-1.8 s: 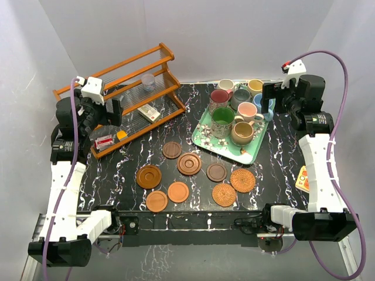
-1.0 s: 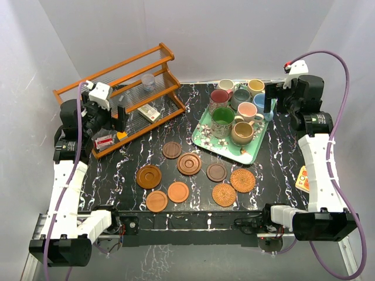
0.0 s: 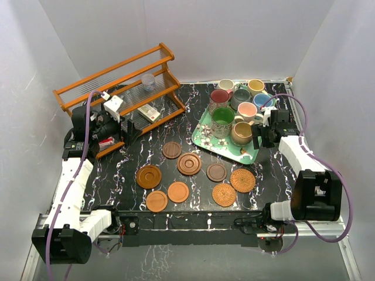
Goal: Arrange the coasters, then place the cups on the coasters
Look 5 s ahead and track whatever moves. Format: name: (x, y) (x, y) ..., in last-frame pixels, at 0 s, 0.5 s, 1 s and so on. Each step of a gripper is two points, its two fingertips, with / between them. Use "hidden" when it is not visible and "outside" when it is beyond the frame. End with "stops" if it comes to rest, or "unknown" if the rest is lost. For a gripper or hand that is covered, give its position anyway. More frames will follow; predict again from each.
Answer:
green floral tray: (234, 124) (234, 124) (234, 124) (242, 125) (251, 125) (259, 126) stops
white mug: (226, 89) (226, 89) (226, 89) (229, 91) (232, 94) (235, 97) stops
yellow mug: (255, 88) (255, 88) (255, 88) (258, 88) (260, 88) (263, 88) stops
grey mug: (241, 98) (241, 98) (241, 98) (245, 100) (250, 101) (255, 102) stops
blue mug: (262, 104) (262, 104) (262, 104) (267, 104) (273, 103) (278, 102) stops
patterned mug with red interior: (219, 102) (219, 102) (219, 102) (225, 105) (231, 109) (238, 113) stops
pink mug: (247, 113) (247, 113) (247, 113) (254, 114) (262, 114) (269, 115) stops
patterned mug with green interior: (223, 122) (223, 122) (223, 122) (232, 125) (241, 128) (250, 132) stops
round tan mug: (242, 133) (242, 133) (242, 133) (253, 134) (263, 135) (274, 136) stops
robot's left gripper: (125, 118)/(142, 130) (127, 118)/(143, 131) (127, 119)/(143, 131) (128, 120)/(144, 132) (128, 120)/(144, 133) (129, 122)/(144, 135) (132, 124)/(147, 138) (135, 126)/(149, 139) (138, 129)/(151, 143) (139, 136)/(151, 149) (144, 159)/(151, 176)
robot's right gripper: (257, 145)/(276, 142) (258, 149)/(271, 146) (256, 152)/(265, 151) (275, 149)/(281, 149) (279, 149)/(284, 148) (291, 154)/(294, 152) (292, 155)/(295, 153) (291, 155)/(294, 152) (292, 154)/(295, 151) (289, 159)/(297, 156) (285, 136)/(301, 133)

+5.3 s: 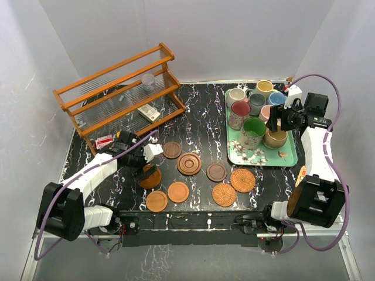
wooden shelf rack: (122, 100) (122, 100) (122, 100) (122, 100) (122, 100) (122, 99) (121, 93) (121, 86) stops
clear plastic cup: (148, 82) (148, 82) (148, 82) (148, 82) (148, 82) (148, 82) (149, 79) (149, 74) stops
flat white box: (149, 112) (149, 112) (149, 112) (149, 112) (149, 112) (149, 112) (148, 109) (147, 104) stops
small red and white box: (104, 142) (104, 142) (104, 142) (104, 142) hidden hidden hidden hidden hidden (97, 121) (97, 121)
small yellow block: (122, 135) (122, 135) (122, 135) (122, 135) hidden hidden hidden hidden hidden (116, 118) hidden
large brown ringed coaster: (149, 176) (148, 172) (146, 161) (144, 154) stops
robot's left gripper: (140, 160)/(148, 177) (138, 153)/(147, 170) (133, 138)/(145, 154) (130, 136)/(143, 150) (126, 134)/(139, 146) (116, 134)/(126, 145) (113, 131)/(121, 140) (108, 120)/(117, 128) (111, 126)/(126, 137) (130, 143)/(142, 155) (131, 138)/(143, 148)
robot's right gripper: (267, 124)/(283, 120) (259, 121)/(274, 116) (254, 125)/(269, 120) (254, 126)/(269, 120) (253, 127)/(269, 121) stops

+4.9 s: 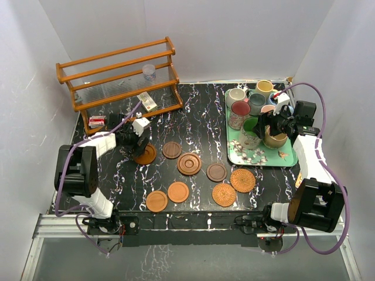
large brown ringed coaster: (144, 154) (143, 143) stops
large brown ringed coaster: (189, 164) (189, 164) (189, 164) (189, 164) (186, 160) (179, 151) (171, 142) (166, 137) stops
small dark wooden coaster: (172, 150) (172, 150) (172, 150) (172, 150) (170, 151) (165, 152) (160, 154) stops
robot's left gripper: (132, 141)/(144, 152) (129, 130)/(142, 139) (136, 127)/(148, 137) (175, 140)/(180, 157) (190, 145)/(193, 162) (178, 127)/(186, 139) (160, 124)/(170, 135) (150, 124)/(161, 134) (148, 125)/(160, 136) (135, 128)/(149, 138) (128, 144)/(142, 153)

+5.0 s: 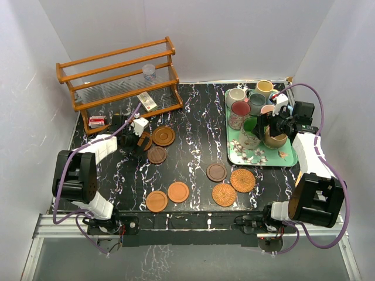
small dark wooden coaster: (157, 155) (157, 155) (157, 155) (157, 155) (157, 155) (157, 155) (150, 157) (143, 159) (143, 157) stops
robot's left gripper: (128, 144)/(142, 153) (128, 137)/(143, 145) (133, 139)/(146, 149) (167, 146)/(173, 162) (168, 144)/(174, 158) (156, 150)/(164, 161) (148, 153)/(155, 162) (139, 155)/(147, 163) (136, 153)/(144, 161) (132, 154)/(140, 162) (128, 161)/(136, 169)

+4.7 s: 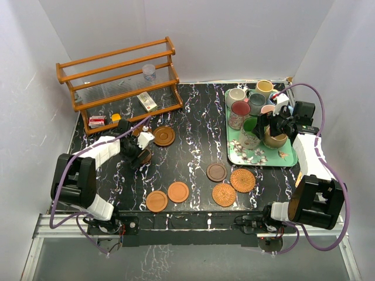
robot's left gripper: (129, 158)/(137, 167) (132, 153)/(141, 162) (139, 148)/(148, 155) (136, 156)/(145, 164) (131, 157)/(141, 164) (137, 155)/(146, 162) (136, 154)/(145, 161) (132, 153)/(142, 160) (142, 143)/(152, 153) (191, 146)/(196, 164) (211, 153)/(216, 170)

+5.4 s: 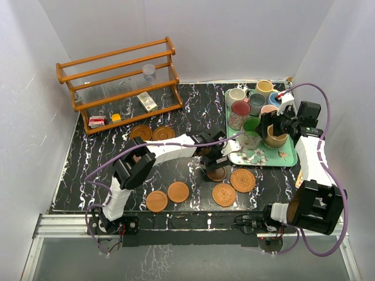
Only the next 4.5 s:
small dark wooden coaster: (217, 172) (195, 168) (171, 164) (163, 163) (162, 163) (162, 163) (162, 163) (162, 163) stops
robot's left gripper: (209, 152)/(214, 168) (180, 148)/(188, 163) (155, 146)/(165, 161) (148, 141)/(159, 155) (151, 139)/(162, 152) (152, 138)/(163, 152) (153, 137)/(164, 152) (153, 141)/(163, 156) (154, 140)/(163, 155) (153, 137)/(163, 152)

